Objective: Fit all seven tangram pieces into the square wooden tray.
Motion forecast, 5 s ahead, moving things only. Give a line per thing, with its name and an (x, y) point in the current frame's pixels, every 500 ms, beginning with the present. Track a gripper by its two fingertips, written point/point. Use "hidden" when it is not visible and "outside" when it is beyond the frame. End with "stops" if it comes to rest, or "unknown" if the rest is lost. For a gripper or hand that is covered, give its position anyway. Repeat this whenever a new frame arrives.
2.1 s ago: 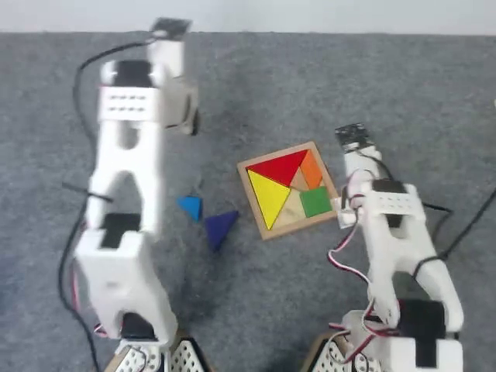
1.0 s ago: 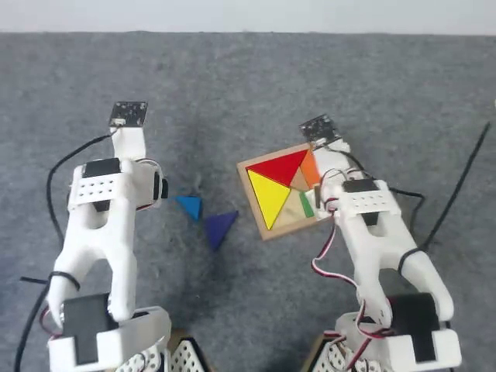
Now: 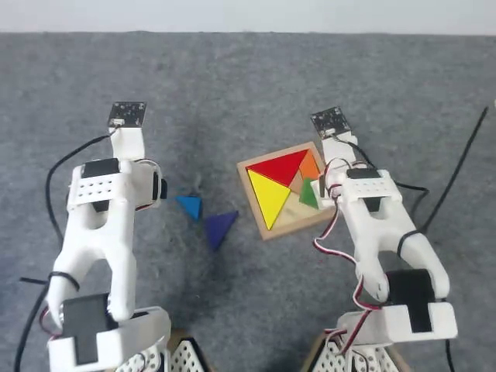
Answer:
green square piece: (314, 194) (291, 201) hidden hidden hidden (291, 208) hidden hidden hidden (303, 204) (294, 205)
right gripper: (321, 195)/(332, 191) (297, 199)/(307, 195) (293, 204)/(303, 200) (289, 210)/(299, 205) (288, 213)/(299, 209) (294, 214)/(304, 209) (277, 224)/(287, 219) (283, 221)/(293, 216) (297, 211)/(307, 206) (306, 205)/(316, 201) (292, 205)/(302, 201)

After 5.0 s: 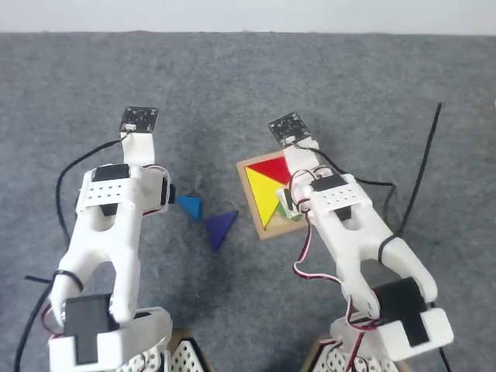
dark purple triangle piece: (220, 227) (220, 227) (220, 227) (220, 227) (220, 228) (217, 228) (209, 230) (201, 232) (233, 188) hidden hidden
left gripper: (157, 199)/(171, 201) (157, 199)/(171, 201) (160, 198)/(175, 200) (175, 191)/(191, 194) (199, 212)/(219, 219) (211, 223)/(233, 234) (205, 222)/(226, 232) (199, 221)/(219, 231) (239, 179)/(255, 189) (292, 181)/(307, 193) (306, 184)/(321, 196)
right gripper: (292, 205)/(302, 201) (290, 206)/(300, 202) (297, 205)/(307, 201) (320, 198)/(331, 195) (344, 222)/(355, 220) (359, 236)/(370, 235) (359, 236)/(370, 235) (359, 236)/(370, 235) (381, 239)/(392, 240) (387, 239)/(398, 241) (387, 239)/(398, 241)

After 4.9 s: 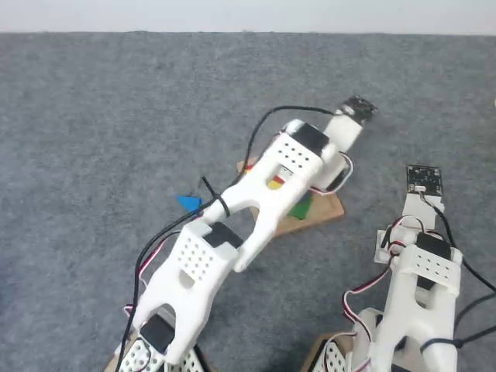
small blue triangle piece: (191, 205) (191, 205) (191, 205) (191, 205) (191, 205) (191, 205) (191, 205) (191, 205) (191, 206) (192, 200) (194, 189)
left gripper: (309, 185)/(324, 197) (293, 180)/(308, 191) (282, 178)/(297, 188) (298, 190)/(310, 199) (293, 187)/(306, 195) (213, 159)/(228, 165) (171, 177)/(188, 181) (177, 204)/(198, 208) (180, 207)/(203, 212) (184, 198)/(204, 203) (189, 185)/(206, 190)

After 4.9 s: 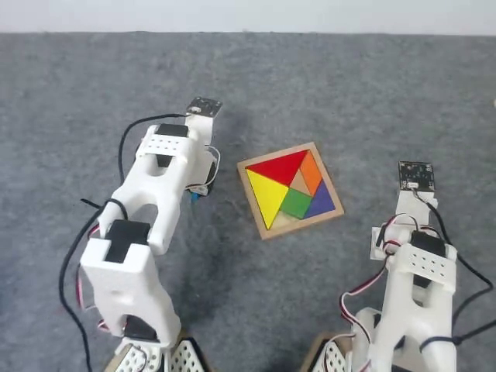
small blue triangle piece: (193, 191) (197, 185) (198, 184) (250, 202) (265, 207) (266, 208) (267, 208) (267, 208) (267, 208) (267, 208) hidden
left gripper: (188, 187)/(205, 192) (192, 181)/(209, 186) (195, 180)/(211, 185) (250, 194)/(263, 203) (265, 199)/(279, 211) (267, 199)/(281, 211) (273, 196)/(289, 208) (270, 185)/(287, 196) (251, 178)/(268, 188) (242, 200)/(258, 208) (254, 209)/(268, 217)

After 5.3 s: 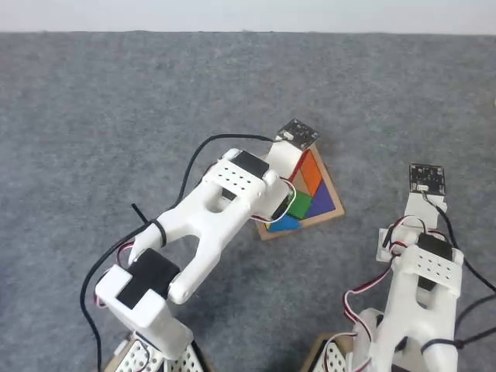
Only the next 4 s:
left gripper: (262, 212)/(275, 221) (273, 221)/(285, 229) (277, 222)/(288, 231) (282, 220)/(294, 229) (277, 212)/(290, 220) (201, 188)/(215, 194) (139, 183)/(153, 185) (133, 218)/(146, 220) (139, 232)/(151, 234)
right gripper: (388, 238)/(399, 239) (388, 238)/(399, 239) (388, 238)/(399, 239) (388, 238)/(399, 239) (388, 238)/(399, 239) (381, 236)/(392, 237) (366, 235)/(377, 234) (350, 244)/(361, 241) (347, 247)/(359, 244)

